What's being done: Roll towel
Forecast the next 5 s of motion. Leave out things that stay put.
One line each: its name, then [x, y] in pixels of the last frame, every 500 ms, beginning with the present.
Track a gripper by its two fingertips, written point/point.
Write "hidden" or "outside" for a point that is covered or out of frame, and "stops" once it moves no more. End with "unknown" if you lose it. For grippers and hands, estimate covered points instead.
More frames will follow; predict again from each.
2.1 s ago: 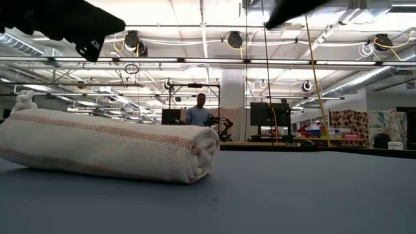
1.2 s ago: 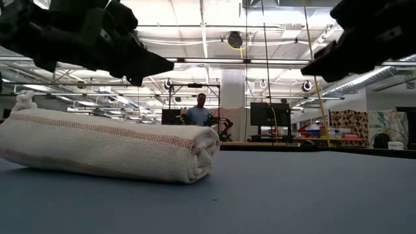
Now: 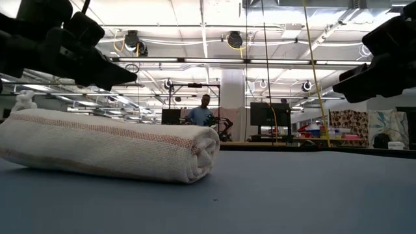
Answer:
robot's left gripper: [137, 77]/[136, 76] [127, 83]/[126, 83] [117, 86]/[117, 86] [108, 79]/[108, 79] [103, 64]/[103, 64] [103, 62]/[102, 61] [102, 62]/[102, 61] [102, 61]/[101, 61] [101, 61]/[101, 61] [101, 61]/[101, 61] [100, 52]/[100, 52]
robot's right gripper: [334, 89]/[333, 90] [334, 79]/[334, 79] [332, 79]/[331, 80] [338, 49]/[338, 50] [334, 47]/[333, 47] [330, 60]/[329, 61] [329, 60]/[328, 60] [328, 60]/[328, 60] [333, 58]/[333, 58] stops

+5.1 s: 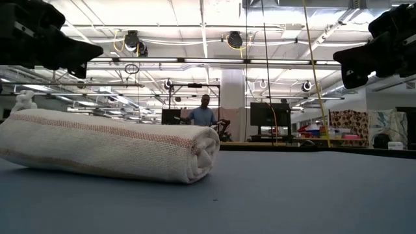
robot's left gripper: [101, 53]/[101, 53] [107, 59]/[107, 59] [105, 58]/[104, 58] [105, 58]/[105, 58] [106, 54]/[106, 54] stops

